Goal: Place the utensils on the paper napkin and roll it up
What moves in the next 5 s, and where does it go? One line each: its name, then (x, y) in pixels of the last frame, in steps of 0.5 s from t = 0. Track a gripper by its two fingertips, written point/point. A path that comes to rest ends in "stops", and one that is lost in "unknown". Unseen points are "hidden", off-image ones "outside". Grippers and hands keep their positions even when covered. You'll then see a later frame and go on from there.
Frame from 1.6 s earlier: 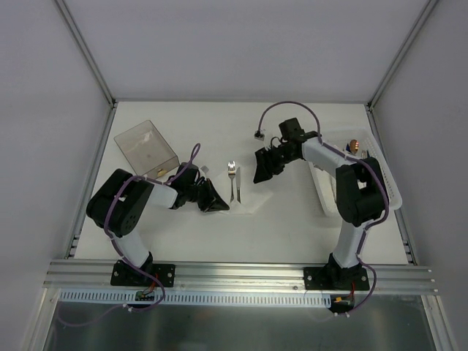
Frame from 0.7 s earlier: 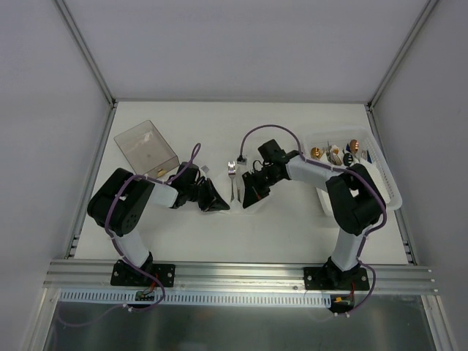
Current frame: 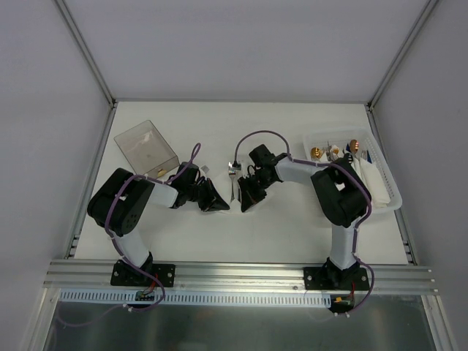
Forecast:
white paper napkin: (238, 191) (238, 191) (238, 191) (237, 191) (234, 190) (229, 192) (226, 192) stops
robot's left gripper: (229, 207)/(230, 206) (229, 207)/(230, 206) (230, 207)/(230, 206) (230, 207)/(230, 206) (230, 207)/(230, 206) (230, 207)/(230, 207) (230, 207)/(230, 207) (227, 207)/(227, 207) (215, 196)/(217, 195) (216, 195)/(216, 195) (221, 197)/(221, 197)
robot's right gripper: (242, 210)/(242, 210) (242, 204)/(247, 202) (263, 194)/(273, 193) (254, 192)/(262, 194) (251, 194)/(253, 194) (236, 194)/(236, 194) (227, 196)/(227, 196) (226, 198)/(226, 198) (218, 192)/(226, 198) stops

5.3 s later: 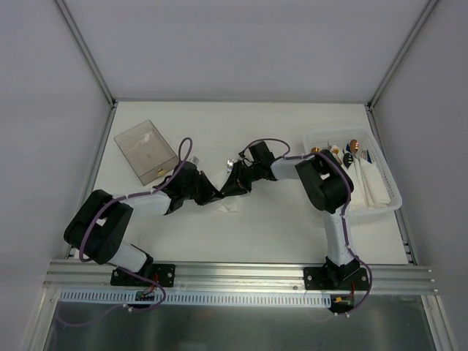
robot's left gripper: (223, 196)/(224, 195) (223, 197)/(223, 196) (217, 197)/(217, 197) (216, 197)/(217, 197) (216, 198)/(217, 198) (216, 198)/(217, 198) (214, 198)/(214, 198) (219, 189)/(221, 188) (228, 208)/(230, 207) (215, 200)/(217, 199) (215, 190)/(218, 189)
robot's right gripper: (220, 192)/(223, 195) (219, 190)/(224, 195) (219, 190)/(224, 195) (224, 171)/(225, 172) (232, 185)/(232, 185) (228, 185)/(228, 185) (226, 187)/(226, 187) (231, 190)/(231, 190) (234, 190)/(234, 190) (237, 191)/(237, 191) (238, 191)/(238, 191)

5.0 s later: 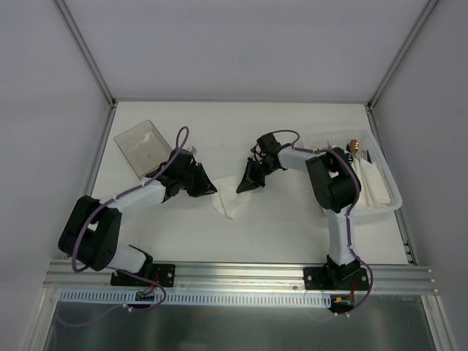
robot's left gripper: (214, 191)/(217, 190) (227, 201)/(229, 200) (229, 203)/(230, 203) (227, 202)/(228, 202) (220, 200)/(221, 199) (220, 200)/(221, 199) (220, 200)/(221, 199) (213, 198)/(219, 196) (201, 189)/(209, 185) (200, 184)/(208, 181) (207, 180)/(208, 179)
robot's right gripper: (238, 191)/(238, 191) (237, 192)/(237, 192) (234, 184)/(237, 186) (236, 180)/(236, 180) (240, 189)/(240, 189) (238, 179)/(238, 179) (241, 183)/(241, 183) stops

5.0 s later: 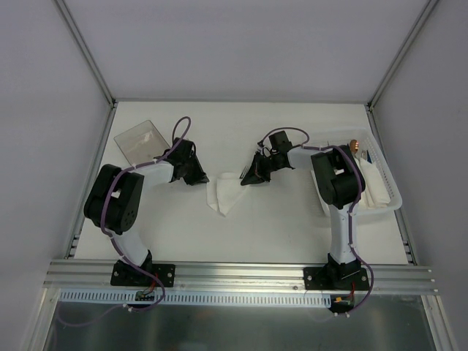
white paper napkin: (226, 192) (226, 191) (231, 193) (233, 195) (236, 196) (236, 198) (237, 199) (237, 200) (240, 203) (244, 207) (245, 208)
silver fork: (236, 187) (236, 187) (236, 187) (236, 187) (237, 187) (238, 188) (239, 190) (239, 191) hidden hidden (244, 198)
robot's left gripper: (207, 180)/(208, 180) (210, 172)/(210, 172) (232, 179)/(233, 179) (243, 195)/(244, 195) (248, 199)/(249, 199) (248, 204)/(249, 204) (249, 205)/(249, 205) (249, 206)/(249, 206) (253, 209)/(253, 209) (260, 214)/(260, 214) (258, 215)/(258, 215)
robot's right gripper: (242, 183)/(242, 183) (241, 183)/(241, 183) (241, 183)/(241, 183) (241, 183)/(241, 183) (241, 184)/(241, 184) (242, 184)/(242, 184) (246, 179)/(247, 179) (249, 181)/(249, 181) stops

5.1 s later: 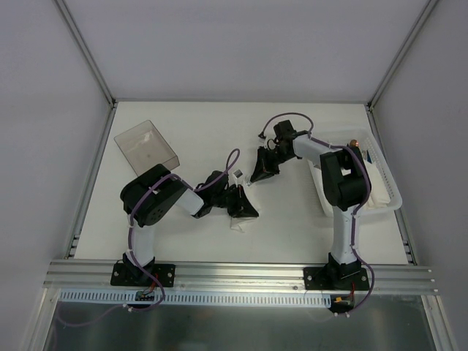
white paper napkin: (245, 208) (245, 208) (244, 209) (241, 210) (241, 210) (245, 211) (244, 208) (240, 201) stops
silver fork: (244, 198) (244, 198) (244, 198) hidden hidden (242, 200) (240, 198) (236, 191) stops
robot's left gripper: (257, 215)/(258, 215) (257, 216)/(257, 215) (256, 216)/(257, 216) (241, 209)/(247, 208) (232, 218)/(235, 217) (241, 222)/(242, 222) (240, 221)/(240, 220) (235, 210)/(235, 210) (234, 209)/(234, 209) (232, 205)/(234, 204) (240, 209)/(241, 208)
robot's right gripper: (251, 181)/(252, 181) (247, 186)/(247, 186) (246, 195)/(246, 195) (246, 197)/(246, 197) (246, 198)/(246, 198) (246, 198)/(246, 198) (245, 195)/(247, 196) (240, 197)/(242, 197) (240, 199)/(242, 200) stops

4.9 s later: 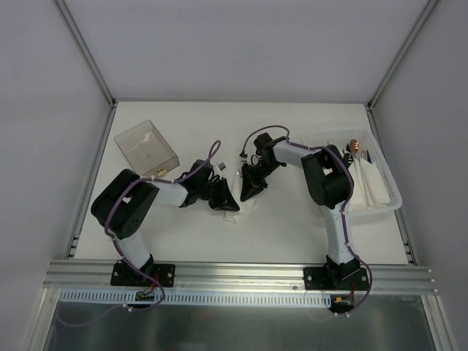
white paper napkin: (239, 200) (241, 200) (241, 200) (241, 200) (241, 200) (239, 201) (235, 208) (234, 209) stops
silver fork: (236, 190) (236, 190) (236, 190) (236, 190) (234, 191) (233, 192) (229, 196) stops
robot's left gripper: (238, 208)/(240, 208) (242, 210)/(243, 210) (242, 209)/(242, 209) (241, 209)/(242, 209) (240, 210)/(241, 209) (239, 211)/(239, 210) (235, 217)/(236, 217) (234, 219)/(235, 218) (233, 220)/(234, 220) (226, 218)/(232, 215) (209, 209)/(219, 206)
robot's right gripper: (242, 200)/(243, 200) (241, 192)/(249, 193) (245, 186)/(254, 187) (240, 187)/(247, 186) (239, 184)/(244, 183) (238, 184)/(244, 184) (235, 193)/(243, 193) (231, 196)/(238, 196) (234, 198)/(234, 198) (232, 199)/(232, 199) (233, 195)/(233, 195)

